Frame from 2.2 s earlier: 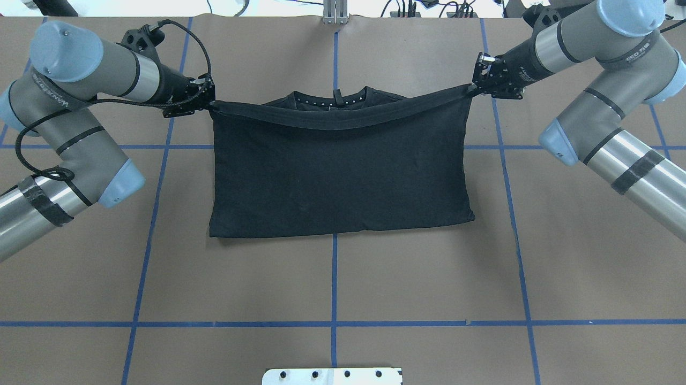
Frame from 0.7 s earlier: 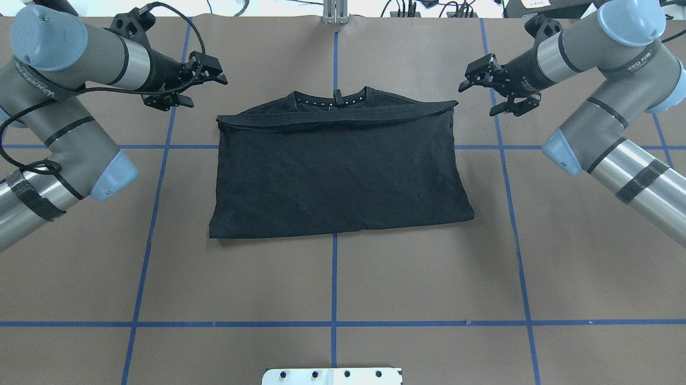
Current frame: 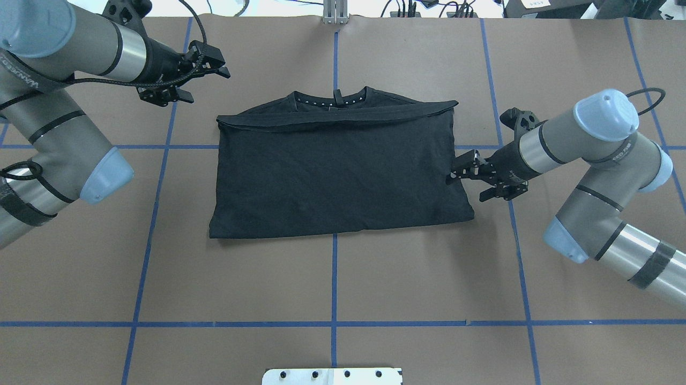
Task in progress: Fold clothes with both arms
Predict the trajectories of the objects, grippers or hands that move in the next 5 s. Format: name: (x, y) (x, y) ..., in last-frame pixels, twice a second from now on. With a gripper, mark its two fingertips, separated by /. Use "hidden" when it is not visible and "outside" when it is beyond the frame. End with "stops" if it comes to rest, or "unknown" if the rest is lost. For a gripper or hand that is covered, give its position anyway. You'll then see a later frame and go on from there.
black t-shirt: (341, 166) (341, 166) (341, 166) (337, 173) (331, 190) (324, 221) (325, 231) (327, 233) stops
robot's left gripper: (194, 98)/(227, 75) (193, 98)/(227, 75) (193, 98)/(227, 75) (193, 99)/(226, 76) (191, 96)/(225, 73) (184, 102)/(218, 79) (184, 111)/(219, 90) (200, 152)/(235, 134) (189, 179)/(223, 162) (179, 185)/(213, 169) (181, 196)/(215, 181)
robot's right gripper: (448, 182)/(479, 197) (446, 202)/(478, 216) (449, 207)/(469, 216) (453, 218)/(454, 219) (436, 267)/(436, 268) (384, 336)/(385, 336) (368, 357)/(371, 357) (374, 261)/(404, 273) (399, 185)/(433, 207) (405, 175)/(438, 198) (409, 173)/(442, 196)

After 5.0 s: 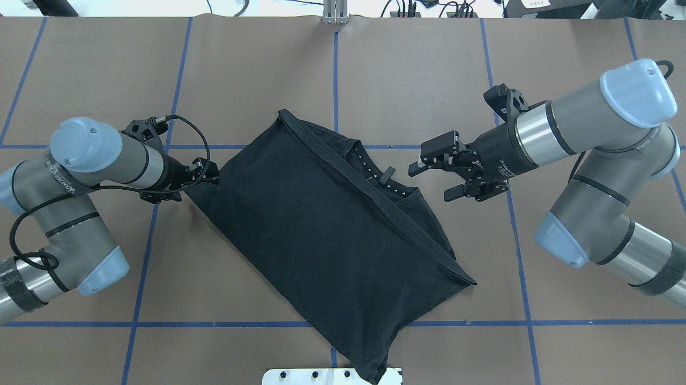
black t-shirt: (329, 236) (329, 236) (329, 236) (331, 232) (331, 220) (330, 205) (329, 189) (328, 185) stops
robot's left gripper: (181, 196)/(216, 181) (185, 198)/(217, 184) (203, 192)/(206, 190) (205, 170)/(206, 170) (224, 126)/(225, 125) (257, 91)/(258, 91) (278, 70)/(279, 70) (280, 65)/(281, 64) (271, 56)/(277, 53) (250, 52)/(280, 35) (221, 68)/(254, 52)
robot's right gripper: (410, 173)/(442, 196) (413, 172)/(446, 195) (415, 172)/(447, 195) (420, 172)/(452, 195) (424, 169)/(456, 193) (439, 164)/(470, 188) (450, 159)/(480, 184) (455, 159)/(485, 185) (456, 159)/(486, 185) (456, 157)/(486, 182) (447, 158)/(478, 181)

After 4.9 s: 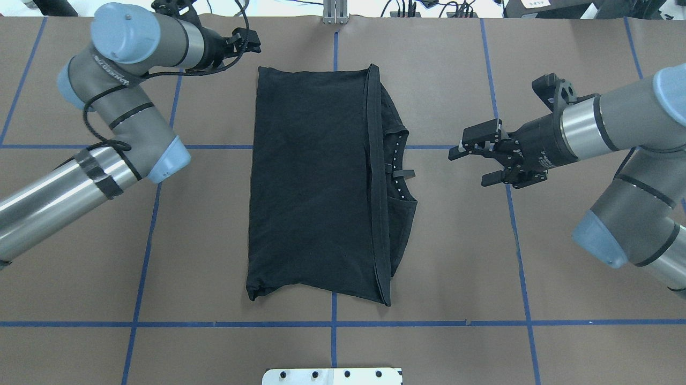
robot's left gripper: (228, 64)/(260, 48) (202, 79)/(237, 64) (191, 90)/(227, 75) (187, 95)/(222, 79) (188, 96)/(223, 81) (188, 96)/(224, 81) (189, 96)/(225, 80) (192, 95)/(227, 80) stops
robot's right gripper: (452, 156)/(482, 180) (416, 182)/(452, 196) (370, 234)/(412, 231) (362, 270)/(404, 259) (370, 284)/(409, 271) (376, 290)/(415, 276) (378, 290)/(417, 276) (384, 286)/(423, 272) (396, 279)/(435, 267) (407, 270)/(447, 257) (399, 262)/(439, 250)

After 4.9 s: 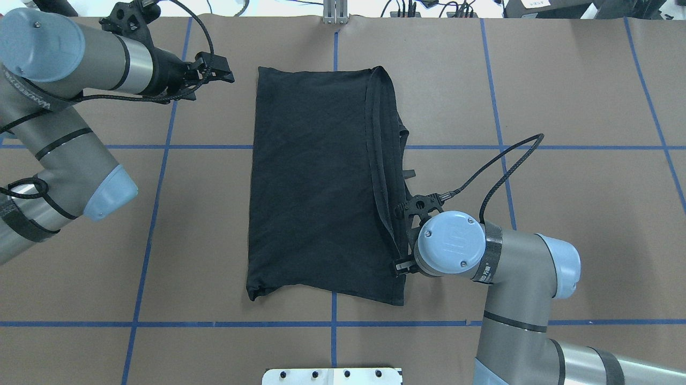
robot's right gripper: (402, 265)/(442, 253) (385, 246)/(425, 234) (379, 231)/(418, 218) (377, 224)/(415, 211) (383, 221)/(421, 208) (384, 219)/(421, 206) (379, 225)/(416, 212) (382, 229)/(419, 216) (392, 221)/(429, 208) (410, 216)/(447, 203) (400, 203)/(438, 191)

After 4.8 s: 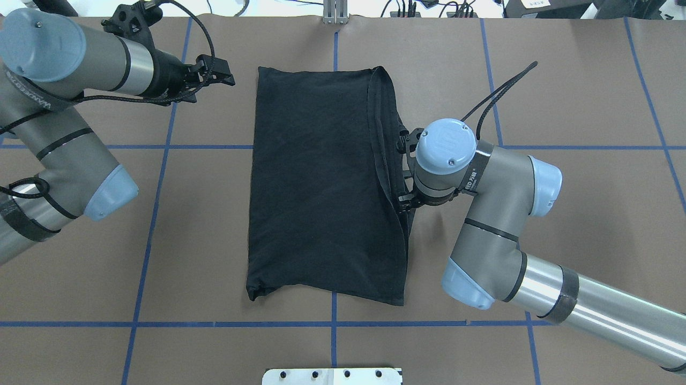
robot's right gripper: (411, 211)/(448, 199) (384, 195)/(422, 183) (369, 187)/(406, 176) (381, 193)/(417, 182) (387, 194)/(423, 184) (398, 189)/(434, 179) (403, 184)/(440, 175) (393, 169)/(430, 161) (378, 147)/(415, 140) stops

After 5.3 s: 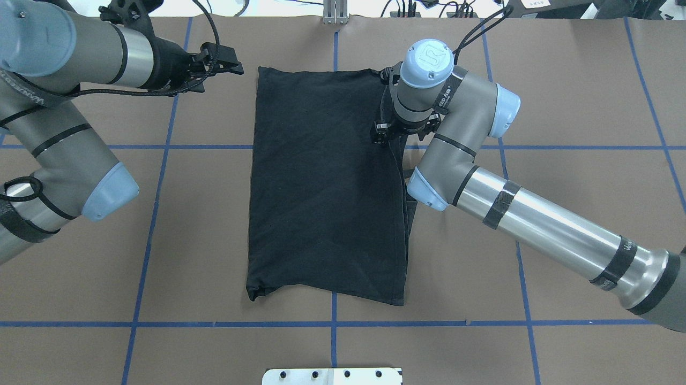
robot's left gripper: (205, 86)/(241, 70) (206, 86)/(242, 70) (208, 85)/(245, 69) (215, 90)/(251, 74) (245, 147)/(280, 126) (243, 216)/(273, 193) (238, 262)/(268, 241) (240, 282)/(271, 263) (242, 290)/(273, 272) (246, 292)/(273, 277) (251, 292)/(271, 281)
robot's right gripper: (384, 145)/(418, 138) (391, 138)/(426, 132) (398, 135)/(433, 129) (398, 125)/(433, 121) (404, 131)/(442, 132) (410, 155)/(450, 161) (418, 167)/(459, 175) stops

